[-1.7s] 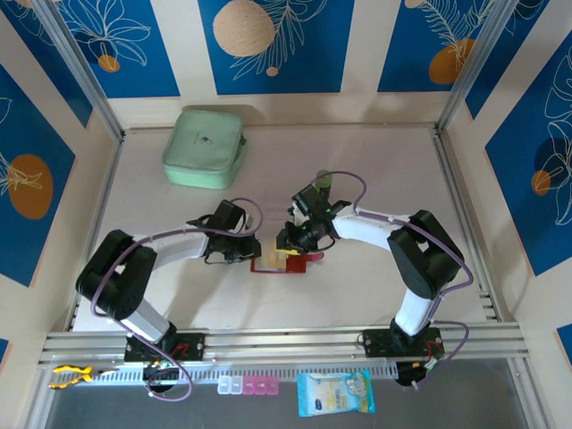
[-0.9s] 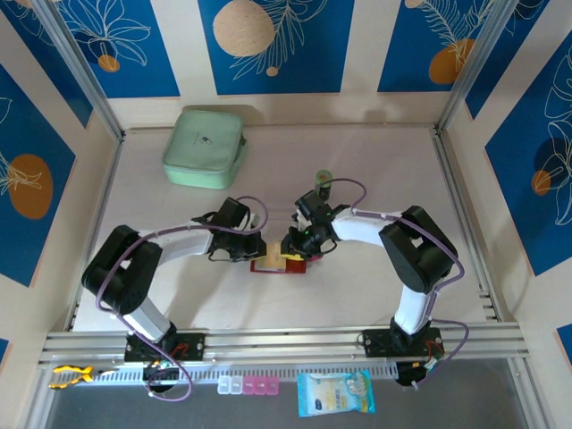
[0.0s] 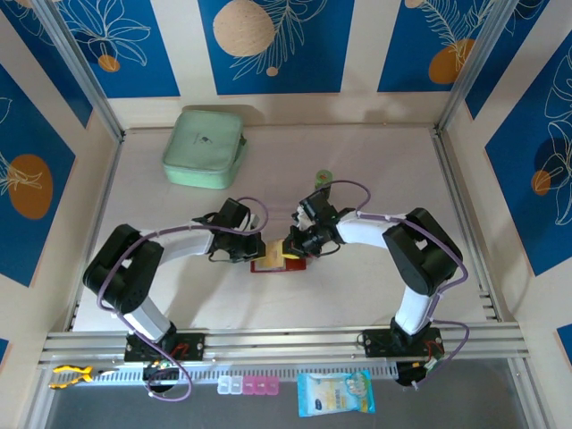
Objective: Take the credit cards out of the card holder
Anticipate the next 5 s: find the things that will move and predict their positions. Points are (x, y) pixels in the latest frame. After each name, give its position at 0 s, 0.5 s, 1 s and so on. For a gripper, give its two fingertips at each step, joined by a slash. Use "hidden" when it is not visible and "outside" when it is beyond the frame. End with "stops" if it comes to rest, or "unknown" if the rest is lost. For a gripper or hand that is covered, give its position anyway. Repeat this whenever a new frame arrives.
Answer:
gold credit card: (278, 254) (290, 251) (297, 223) (292, 208) (289, 195) (288, 199) (285, 206) stops
robot's left gripper: (264, 256)/(265, 255) (262, 256)/(264, 256) (257, 251)/(260, 250) (247, 246)/(251, 244) (240, 246)/(244, 244) (235, 248)/(239, 246) (236, 250)/(240, 248) (237, 250)/(241, 248) (237, 250)/(241, 249) (243, 250)/(247, 248) (251, 252)/(253, 251)
robot's right gripper: (284, 254)/(285, 254) (295, 250)/(296, 250) (304, 224)/(304, 224) (304, 206)/(304, 206) (293, 193)/(293, 193) (293, 199)/(293, 198) (287, 194)/(288, 191) (286, 194)/(287, 194) (287, 195)/(287, 195) (287, 189)/(289, 187) (280, 224)/(283, 224)

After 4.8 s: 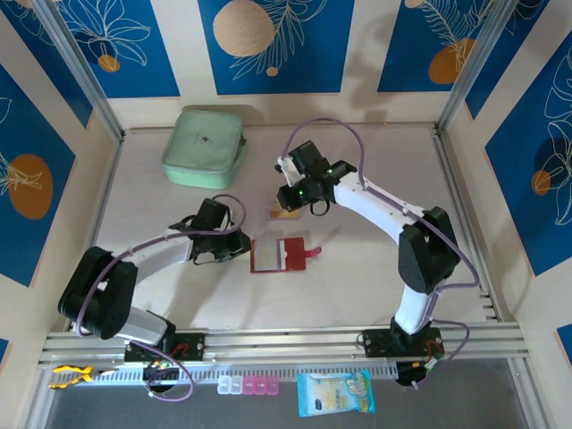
robot's left gripper: (247, 250)/(250, 248) (252, 254)/(253, 254) (252, 258)/(252, 258) (252, 258)/(252, 258) (251, 258)/(252, 258) (251, 258)/(251, 258) (250, 257)/(251, 257) (251, 252)/(254, 250) (256, 249)/(262, 246) (254, 251)/(257, 250) (251, 257)/(252, 257)
robot's right gripper: (283, 201)/(286, 200) (278, 235)/(285, 235) (273, 241)/(282, 243) (266, 248)/(276, 251) (264, 251)/(273, 254) (269, 253)/(277, 255) (271, 253)/(279, 254) (273, 253)/(279, 254) (274, 252)/(279, 254) (273, 251)/(277, 252) (270, 252)/(274, 253)

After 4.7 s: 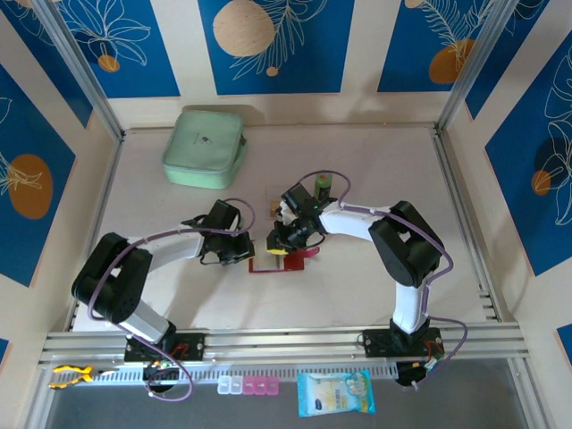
robot's left gripper: (252, 256)/(253, 255) (251, 258)/(252, 258) (249, 257)/(253, 256) (260, 251)/(267, 248) (267, 254)/(273, 250) (282, 247)/(292, 242) (290, 253)/(303, 248) (289, 260)/(303, 255) (281, 252)/(295, 249) (252, 257)/(264, 252) (252, 262)/(262, 257)
robot's right gripper: (269, 250)/(273, 251) (272, 253)/(276, 254) (277, 253)/(282, 255) (278, 253)/(282, 255) (280, 251)/(285, 253) (300, 241)/(306, 243) (309, 243)/(315, 244) (309, 243)/(316, 245) (307, 243)/(314, 245) (288, 245)/(294, 246) (278, 248)/(284, 250)

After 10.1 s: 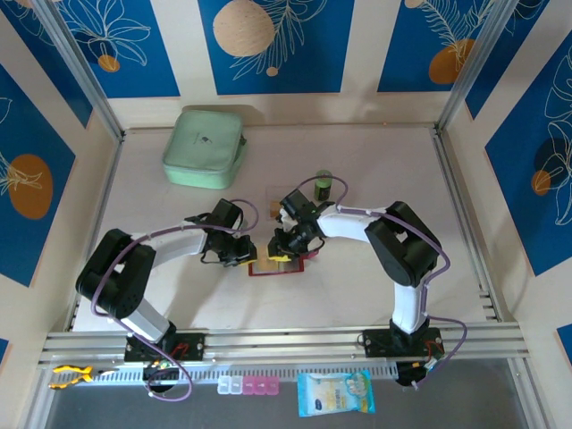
gold credit card: (265, 258) (267, 258) (269, 258) (270, 258) (270, 258) (269, 258) (269, 258) (276, 256) (282, 255) (286, 255) (288, 249)
robot's right gripper: (272, 257)/(277, 258) (272, 253)/(278, 255) (279, 250)/(285, 252) (278, 253)/(283, 255) (276, 255)/(280, 257) (276, 257)/(280, 259) (277, 257)/(278, 257) (286, 254)/(286, 255) (290, 250)/(291, 250) (294, 250)/(295, 250) (289, 248)/(293, 249)

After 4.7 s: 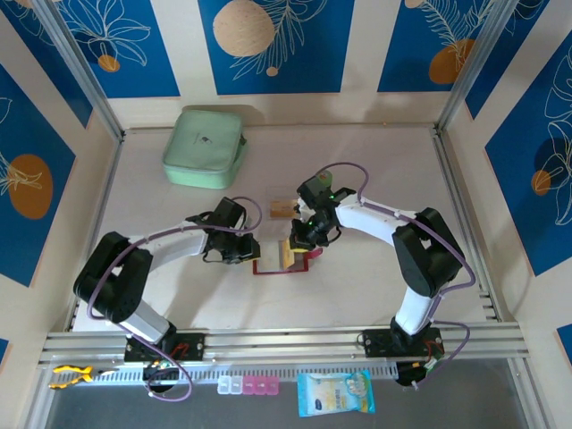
gold credit card: (287, 255) (288, 245) (290, 235) (291, 225) (289, 210) (286, 194) (284, 207) stops
robot's left gripper: (254, 258)/(258, 257) (254, 258)/(259, 256) (256, 258)/(259, 257) (252, 252)/(256, 251) (245, 243)/(249, 242) (241, 243)/(246, 242) (238, 243)/(243, 241) (242, 243)/(247, 240) (251, 254)/(256, 252) (254, 262)/(256, 261) (254, 265)/(256, 264)
robot's right gripper: (294, 249)/(294, 249) (287, 250)/(291, 250) (290, 251)/(292, 251) (296, 229)/(297, 229) (296, 202)/(296, 201) (291, 193)/(291, 192) (292, 199)/(292, 196) (292, 204)/(293, 200) (278, 235)/(281, 234) (278, 253)/(282, 252) (273, 249)/(280, 249)

